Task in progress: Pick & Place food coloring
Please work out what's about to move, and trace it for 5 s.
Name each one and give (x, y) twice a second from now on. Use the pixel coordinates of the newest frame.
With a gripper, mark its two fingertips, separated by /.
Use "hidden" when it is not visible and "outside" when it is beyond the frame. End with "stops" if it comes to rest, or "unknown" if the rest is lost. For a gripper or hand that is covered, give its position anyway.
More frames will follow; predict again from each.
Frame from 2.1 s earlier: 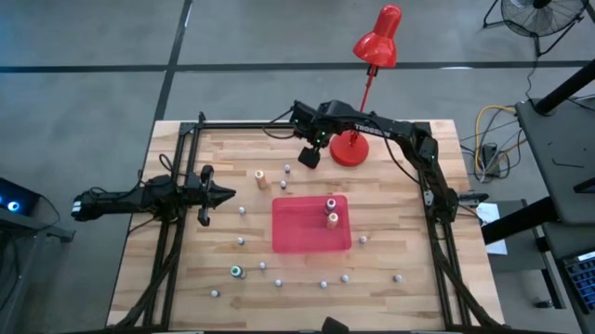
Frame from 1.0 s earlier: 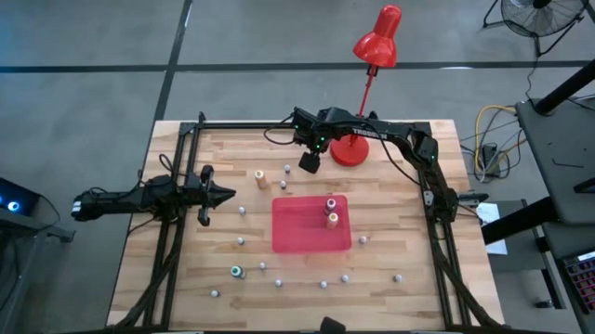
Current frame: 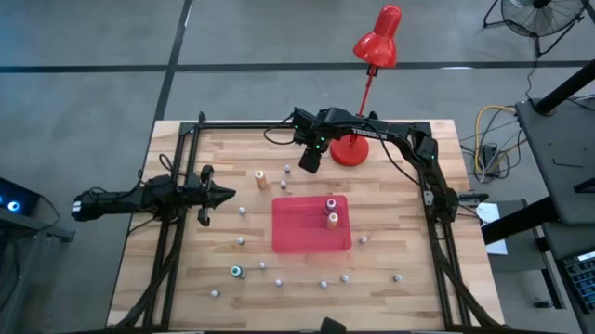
robot's right gripper: (310, 157)/(312, 151) (311, 154)/(314, 149) (316, 159)/(318, 153) (315, 169)/(317, 162) (314, 188)/(315, 181) (315, 215)/(316, 207) (312, 230)/(314, 222) (316, 234)/(319, 227) (329, 237)/(332, 231) stops

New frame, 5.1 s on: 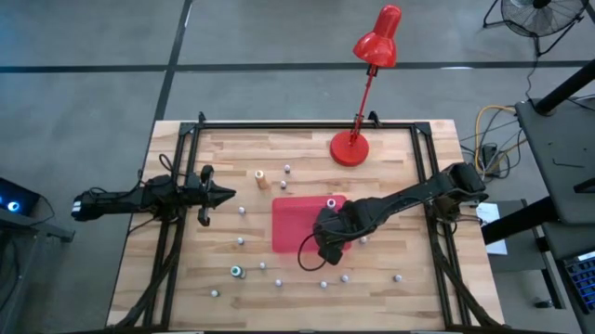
robot's right gripper: (330, 239)/(333, 233) (332, 240)/(337, 232) (330, 240)/(336, 229) (326, 233)/(332, 222) (327, 223)/(334, 211) (349, 240)/(353, 226) (369, 240)/(373, 228) (363, 239)/(369, 227) (359, 242)/(365, 231) stops

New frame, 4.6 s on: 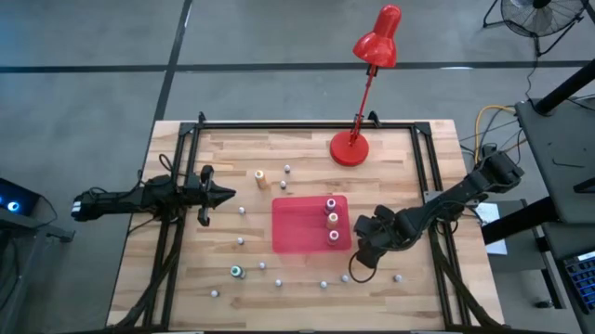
robot's right gripper: (360, 243)/(365, 232) (360, 245)/(364, 234) (360, 247)/(364, 236) (359, 249)/(363, 237) (360, 246)/(362, 240) (360, 244)/(362, 241) (366, 241)/(367, 238) (360, 236)/(361, 232) (335, 225)/(335, 222) (306, 217)/(307, 213) (292, 214)/(292, 211)

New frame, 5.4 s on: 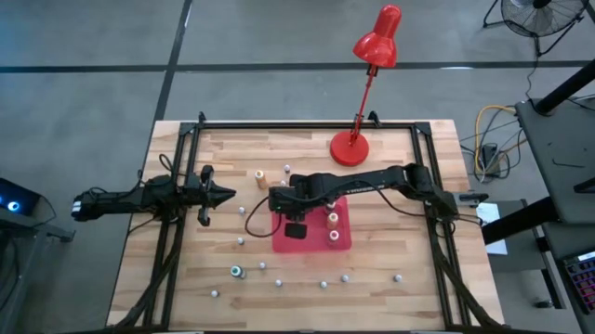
robot's right gripper: (290, 212)/(290, 209) (292, 214)/(292, 211) (293, 212)/(293, 209) (294, 215)/(294, 212) (294, 219)/(295, 210) (292, 216)/(293, 205) (296, 211)/(296, 200) (317, 231)/(317, 219) (355, 246)/(357, 233) (383, 249)/(391, 239) (390, 273)/(398, 265)

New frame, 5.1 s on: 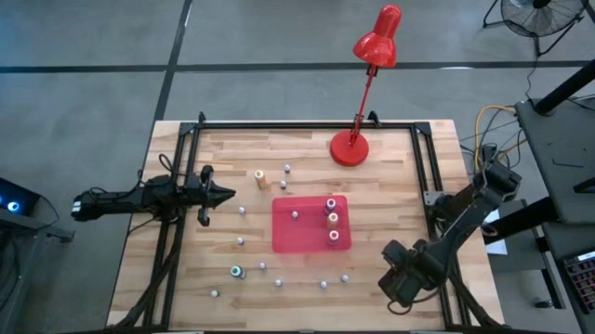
robot's right gripper: (394, 275)/(403, 267) (393, 282)/(401, 274) (393, 284)/(401, 276) (396, 284)/(403, 277) (399, 282)/(401, 280) (399, 282)/(401, 280) (393, 289)/(397, 282) (383, 285)/(391, 274) (383, 283)/(390, 272) (386, 280)/(389, 274) (392, 274)/(393, 271)

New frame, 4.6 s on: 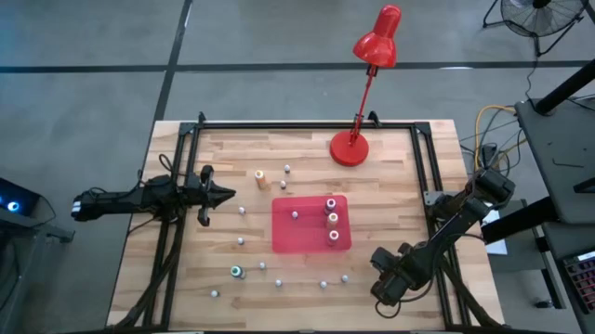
robot's right gripper: (386, 279)/(389, 275) (393, 272)/(395, 269) (380, 263)/(381, 260) (358, 241)/(359, 237) (329, 226)/(330, 222) (307, 214)/(308, 211) (305, 220)/(305, 216) (300, 218)/(300, 214) stops

